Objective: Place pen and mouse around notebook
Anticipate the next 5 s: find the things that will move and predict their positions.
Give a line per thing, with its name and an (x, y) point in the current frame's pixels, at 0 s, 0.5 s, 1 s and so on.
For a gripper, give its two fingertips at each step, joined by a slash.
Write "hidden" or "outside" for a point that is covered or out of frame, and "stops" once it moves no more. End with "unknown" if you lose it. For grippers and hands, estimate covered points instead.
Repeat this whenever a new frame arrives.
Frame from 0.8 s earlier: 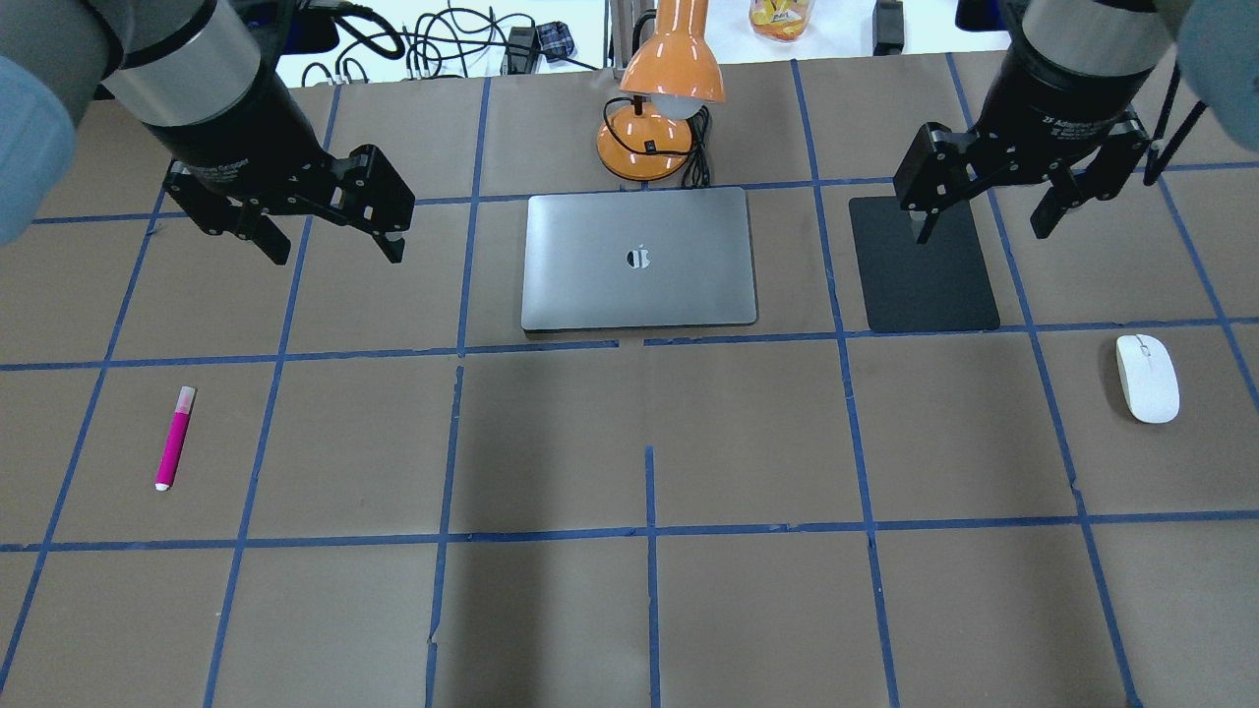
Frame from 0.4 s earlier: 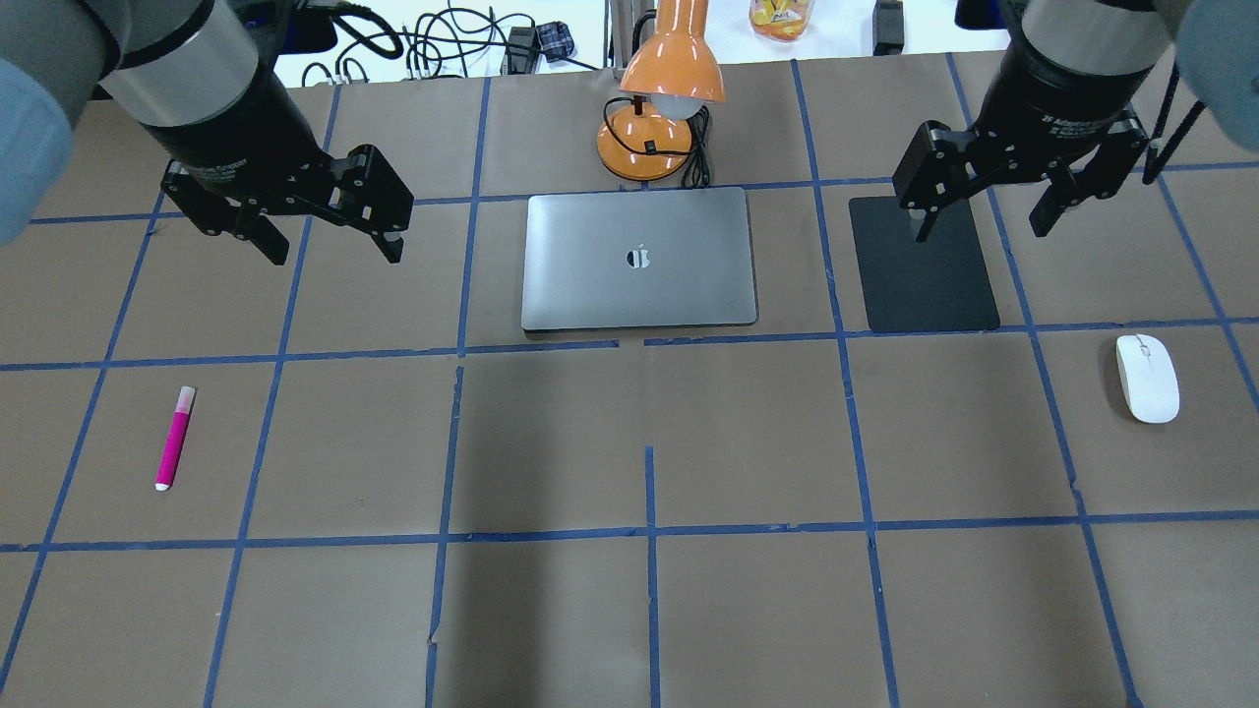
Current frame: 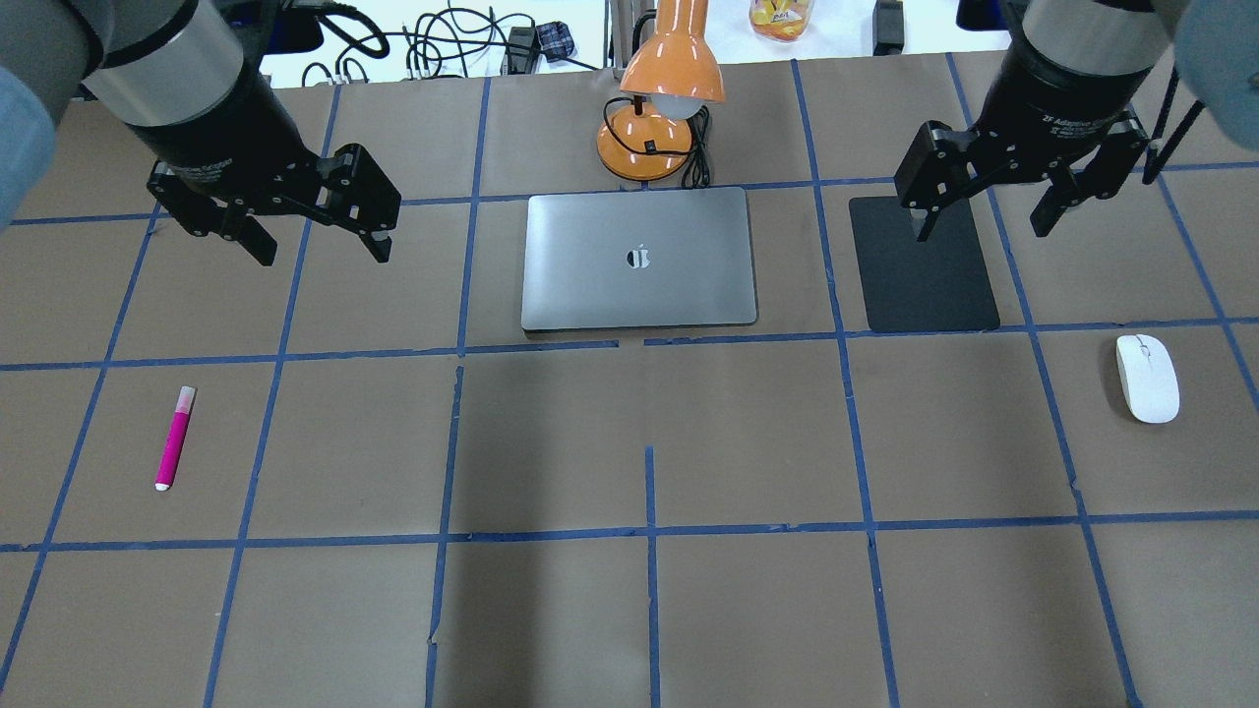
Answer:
pink marker pen: (175, 437) (175, 437) (175, 437) (175, 437) (175, 437) (175, 437) (174, 437) (199, 432) (295, 413) (384, 398) (564, 416)
robot's left gripper: (280, 256)/(385, 254) (165, 291)/(264, 287) (84, 370)/(164, 372) (115, 420)/(182, 431) (132, 431)/(197, 437) (148, 437)/(202, 441) (172, 441)/(187, 441) (189, 443)/(202, 439) (275, 421)/(287, 414) (427, 407)/(436, 396) (563, 426)/(568, 414)
robot's right gripper: (920, 236)/(1028, 232) (979, 225)/(1082, 230) (1092, 219)/(1183, 218) (1134, 259)/(1217, 262) (1110, 305)/(1187, 308) (1096, 332)/(1170, 336) (1106, 343)/(1181, 348) (1105, 360)/(1180, 365) (1109, 366)/(1182, 371) (1112, 374)/(1172, 378) (1129, 362)/(1179, 364)

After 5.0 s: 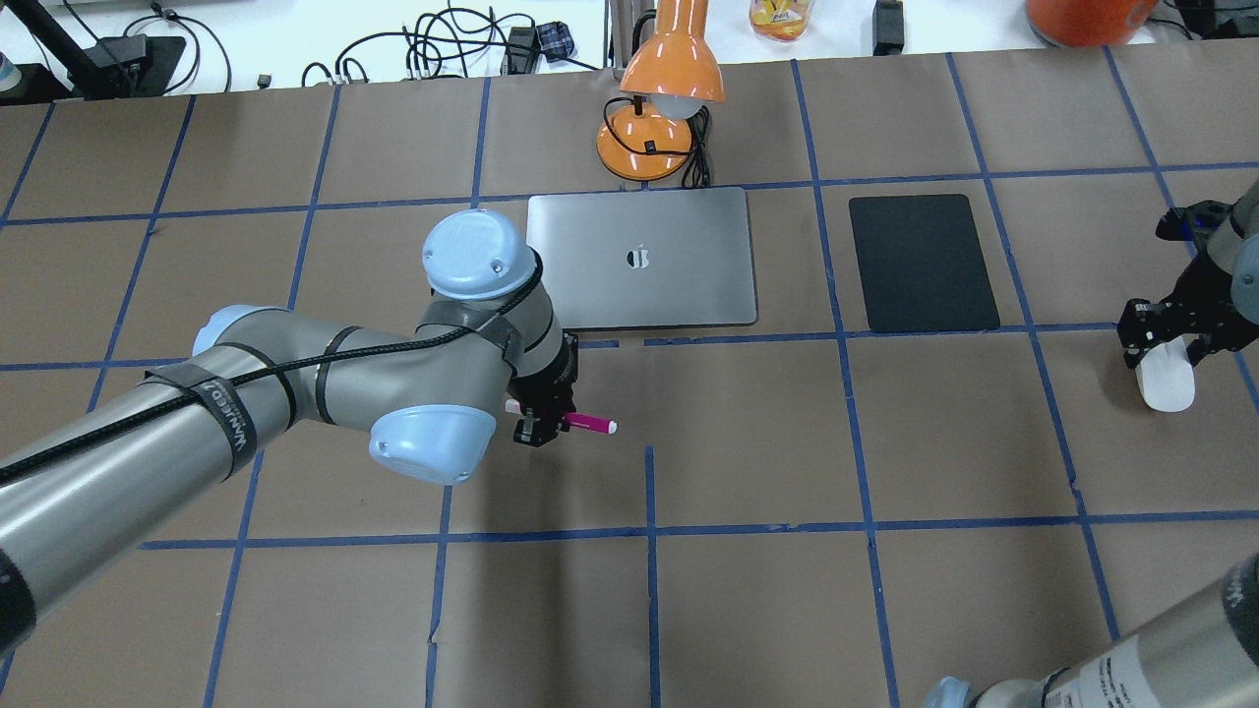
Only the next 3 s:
pink marker pen: (561, 417) (617, 408) (631, 421) (640, 435) stops
white computer mouse: (1163, 368) (1141, 324) (1055, 287) (964, 252) (917, 239) stops
robot's left gripper: (558, 427)/(562, 415) (622, 419)/(622, 406) (639, 438)/(639, 426) (645, 453)/(647, 427) (605, 416)/(646, 356) (509, 356)/(591, 328) (394, 278)/(489, 276)
robot's right gripper: (1128, 364)/(1178, 366) (1102, 316)/(1152, 315) (1010, 246)/(1057, 242) (913, 223)/(956, 221) (887, 241)/(929, 240) (896, 247)/(940, 244) (894, 230)/(962, 225)

